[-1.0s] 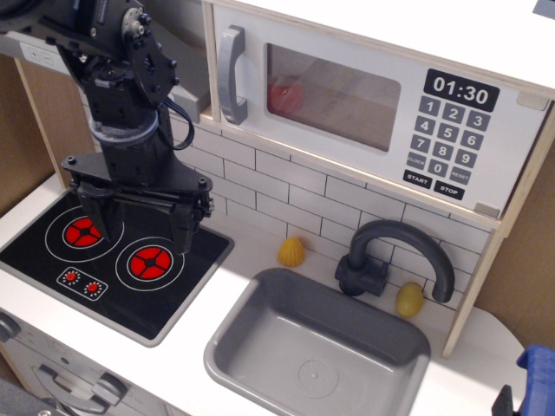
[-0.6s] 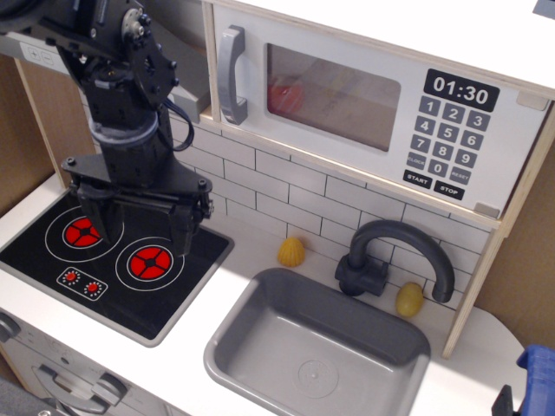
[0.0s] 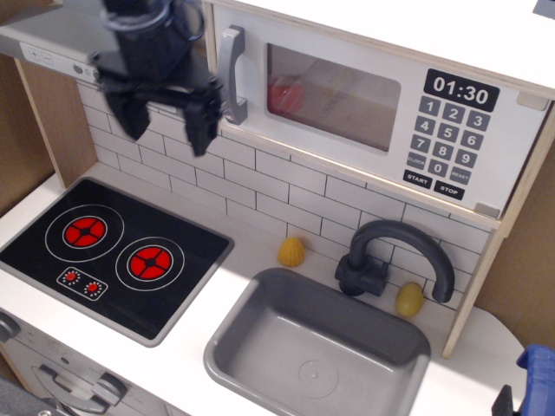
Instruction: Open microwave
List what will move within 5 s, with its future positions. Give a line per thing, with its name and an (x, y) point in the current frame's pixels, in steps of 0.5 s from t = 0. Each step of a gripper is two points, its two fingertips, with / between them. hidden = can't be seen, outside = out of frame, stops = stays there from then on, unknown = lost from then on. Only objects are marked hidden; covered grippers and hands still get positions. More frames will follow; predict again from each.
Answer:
white microwave door: (371, 113) (371, 113) (371, 113) (370, 114) (369, 115) (362, 124) (358, 129) (358, 129) (358, 129) (350, 142) (350, 191)
black robot gripper: (136, 140)/(199, 156) (171, 95)/(232, 110) (183, 87)/(236, 99) (196, 85)/(235, 95) (209, 88)/(231, 94) (134, 126)/(180, 135) (79, 140)/(143, 147) (66, 117)/(132, 114) (89, 84)/(157, 76) (158, 128)/(229, 139) (201, 188)/(275, 205)

